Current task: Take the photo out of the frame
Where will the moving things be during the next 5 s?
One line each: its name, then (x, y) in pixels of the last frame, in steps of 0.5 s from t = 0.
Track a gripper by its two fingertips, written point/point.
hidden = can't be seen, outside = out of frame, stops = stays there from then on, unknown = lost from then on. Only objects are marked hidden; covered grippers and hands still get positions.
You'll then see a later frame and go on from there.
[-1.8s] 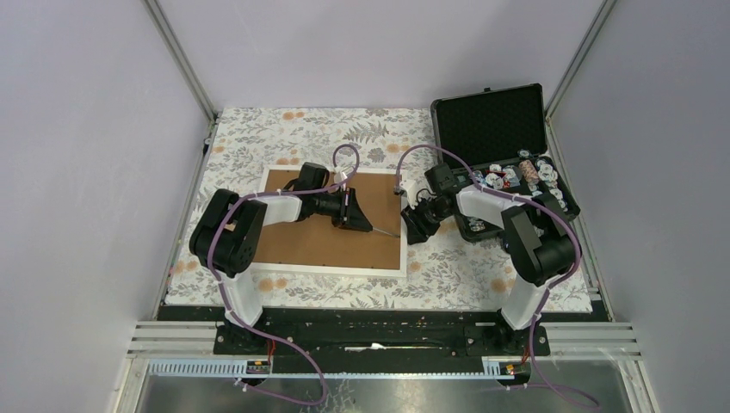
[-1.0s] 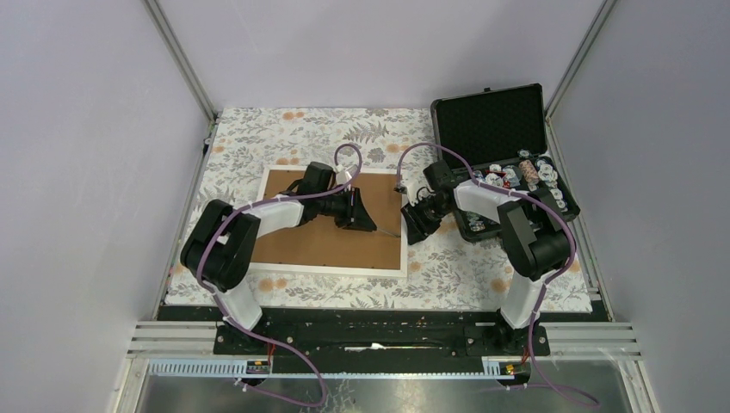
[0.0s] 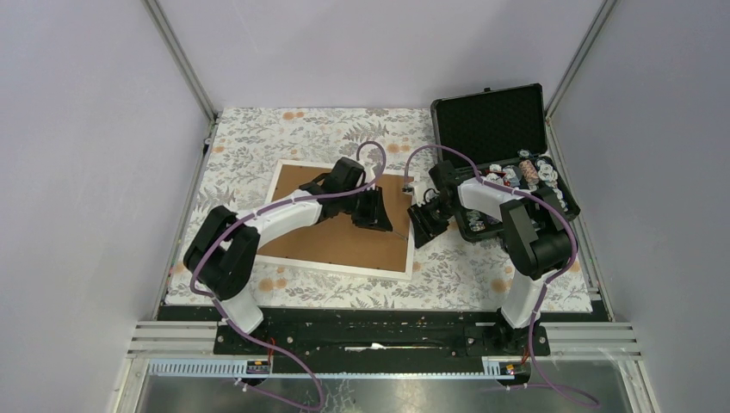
white picture frame with brown backing: (339, 217) (344, 216) (346, 216) (343, 213) (342, 212) (339, 212) (325, 214) (317, 219) stops
thin screwdriver with orange handle: (389, 229) (400, 230) (413, 231) (389, 231) (366, 218) (355, 210) (348, 208) (348, 206) (352, 193) (357, 192) (360, 192)
robot's left gripper: (392, 230)/(395, 230) (405, 230)/(410, 230) (414, 233)/(423, 235) (387, 235)/(393, 236) (362, 217)/(365, 217) (351, 205)/(354, 206) (345, 204)/(347, 204) (347, 205)/(349, 205) (352, 192)/(354, 191) (357, 190)/(358, 189) (359, 191)/(361, 190)
robot's right gripper: (413, 247)/(418, 243) (417, 249)/(423, 246) (418, 250)/(424, 247) (403, 248)/(414, 241) (401, 227)/(418, 220) (405, 213)/(423, 209) (390, 219)/(402, 214) (381, 219)/(393, 212) (390, 201)/(405, 197) (388, 198)/(400, 197) (388, 195)/(397, 195)

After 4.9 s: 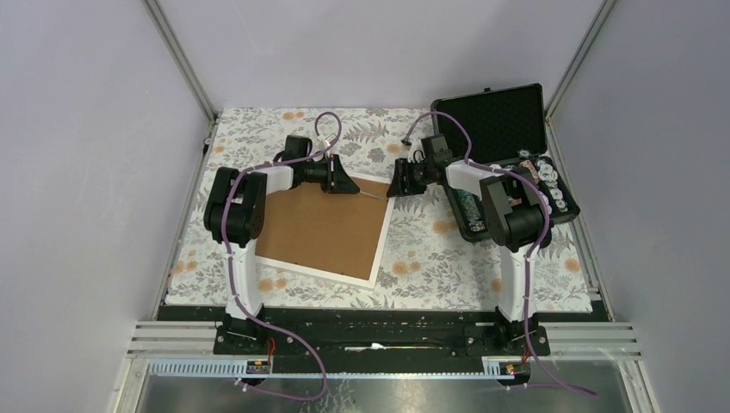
white picture frame with brown backing: (318, 220) (318, 220) (320, 222) (325, 226) (328, 232) (328, 233) (332, 233) (335, 234) (336, 234) (334, 237) (331, 241)
thin screwdriver with orange handle: (359, 192) (361, 192) (364, 192) (369, 190) (379, 188) (385, 188) (392, 186) (401, 185) (409, 184) (394, 187) (376, 190)
robot's left gripper: (359, 191)/(360, 190) (362, 192)/(363, 192) (363, 192)/(364, 191) (371, 189)/(374, 188) (382, 187)/(385, 188) (386, 189)/(389, 189) (390, 188)/(394, 188) (394, 186)/(399, 186) (397, 184)/(401, 185) (398, 185)/(402, 186) (375, 190)/(379, 191)

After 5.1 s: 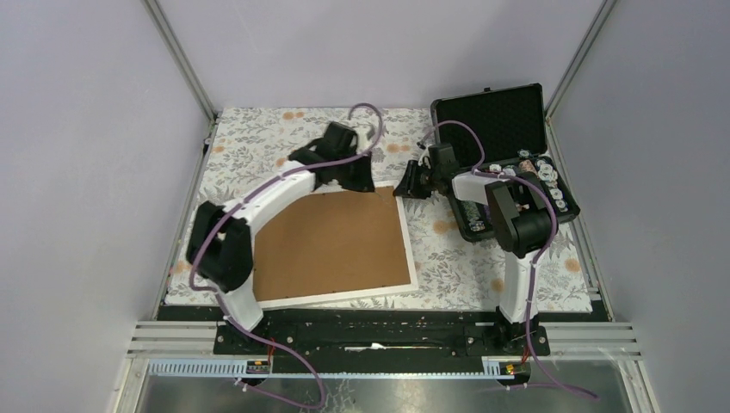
white picture frame with brown backing: (331, 242) (330, 244) (330, 247) (330, 248) (328, 252) (327, 255) (327, 256) (328, 247) (343, 228) (339, 244) (335, 247)
thin screwdriver with orange handle: (373, 191) (349, 187) (325, 183) (316, 184) (312, 183) (309, 182) (307, 181) (304, 178) (300, 178) (288, 184) (286, 184)
robot's left gripper: (370, 188)/(374, 189) (329, 183)/(332, 183) (312, 179)/(315, 178) (312, 182)/(315, 181) (308, 180)/(310, 179) (307, 180)/(309, 179) (304, 179)/(306, 178) (300, 177)/(303, 176) (297, 176)/(299, 175) (282, 182)/(284, 181) (283, 182)/(285, 180)
robot's right gripper: (394, 195)/(400, 196) (391, 204)/(410, 197) (360, 204)/(373, 186) (363, 193)/(366, 188) (389, 187)/(399, 179) (372, 197)/(385, 182) (355, 209)/(364, 193) (357, 197)/(361, 191) (385, 184)/(390, 180) (385, 210)/(395, 208) (356, 189)/(371, 180)

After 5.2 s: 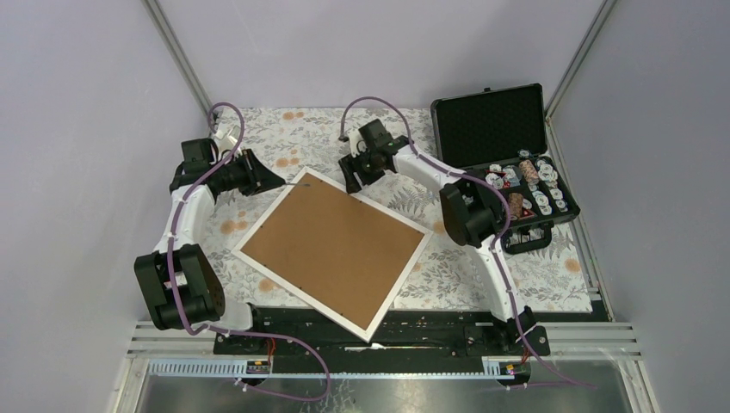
white picture frame with brown backing: (333, 249) (334, 246) (339, 238) (347, 227) (342, 231) stops
thin screwdriver with orange handle: (285, 184) (284, 185) (284, 186) (283, 188) (290, 199) (311, 206) (332, 205) (341, 205) (345, 208) (333, 204) (309, 197)
robot's left gripper: (282, 182)/(284, 181) (281, 184)/(283, 182) (280, 184)/(283, 183) (280, 186)/(282, 185) (283, 198)/(285, 196) (302, 207)/(304, 206) (334, 202)/(336, 201) (346, 207)/(347, 205) (345, 214)/(349, 208) (345, 213)/(347, 211) (289, 191)/(290, 188)
robot's right gripper: (348, 192)/(362, 182) (344, 191)/(351, 188) (372, 171)/(377, 170) (374, 194)/(394, 197) (386, 226)/(404, 226) (386, 226)/(400, 223) (372, 206)/(378, 184) (352, 226)/(356, 204) (356, 221)/(356, 221) (355, 224)/(355, 222) (369, 173)/(386, 160)

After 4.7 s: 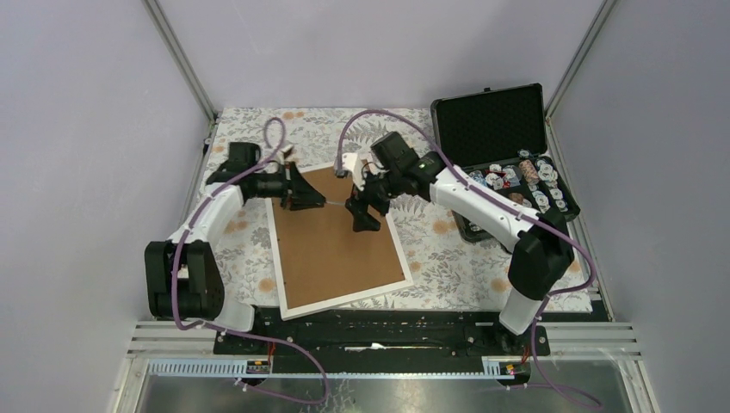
white picture frame with brown backing: (339, 234) (339, 234) (339, 233) (341, 228) (343, 223) (345, 215) (346, 210) (346, 210) (346, 210) (343, 208) (337, 205)
thin screwdriver with orange handle: (326, 202) (297, 193) (287, 195) (286, 197) (284, 198) (306, 211) (336, 238) (362, 249) (368, 256) (367, 256) (362, 252)
robot's left gripper: (326, 202)/(327, 200) (286, 192)/(288, 189) (283, 197)/(285, 194) (282, 198)/(284, 195) (282, 200)/(284, 197) (287, 202)/(289, 200) (333, 238)/(336, 237) (361, 247)/(363, 247) (367, 253)/(368, 252) (365, 257)/(367, 256) (358, 250)/(360, 249)
robot's right gripper: (355, 228)/(360, 204) (372, 170)/(390, 163) (368, 164)/(384, 159) (369, 165)/(377, 163) (378, 161)/(382, 160) (389, 157)/(408, 159) (389, 174)/(411, 172) (406, 241)/(422, 241) (405, 249)/(414, 250) (399, 254)/(404, 257) (389, 248)/(394, 251)

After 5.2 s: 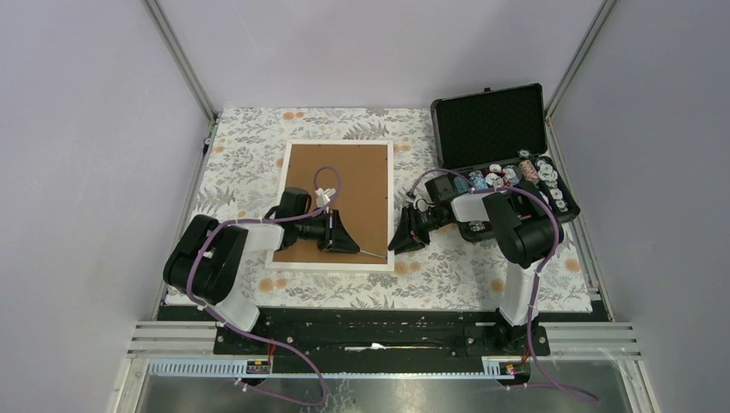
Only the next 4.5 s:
white picture frame with brown backing: (335, 204) (335, 204) (333, 207) (316, 232) (318, 237) (318, 237) (322, 229) (338, 200) stops
thin screwdriver with orange handle: (360, 251) (364, 247) (367, 245) (363, 249) (342, 219) (316, 203) (301, 195) (303, 197) (310, 214) (323, 221)
robot's left gripper: (358, 250)/(360, 249) (365, 244)/(368, 243) (370, 239)/(374, 238) (367, 237)/(371, 236) (344, 212)/(347, 211) (303, 189)/(306, 187) (301, 187)/(305, 185) (303, 189)/(306, 187) (309, 211)/(311, 208) (330, 216)/(332, 214)
robot's right gripper: (388, 249)/(392, 252) (387, 249)/(392, 252) (388, 250)/(388, 250) (375, 236)/(380, 242) (359, 189)/(379, 192) (352, 193)/(367, 190) (365, 185)/(365, 185) (398, 175)/(398, 175) (385, 195)/(408, 205) (349, 222)/(360, 206)

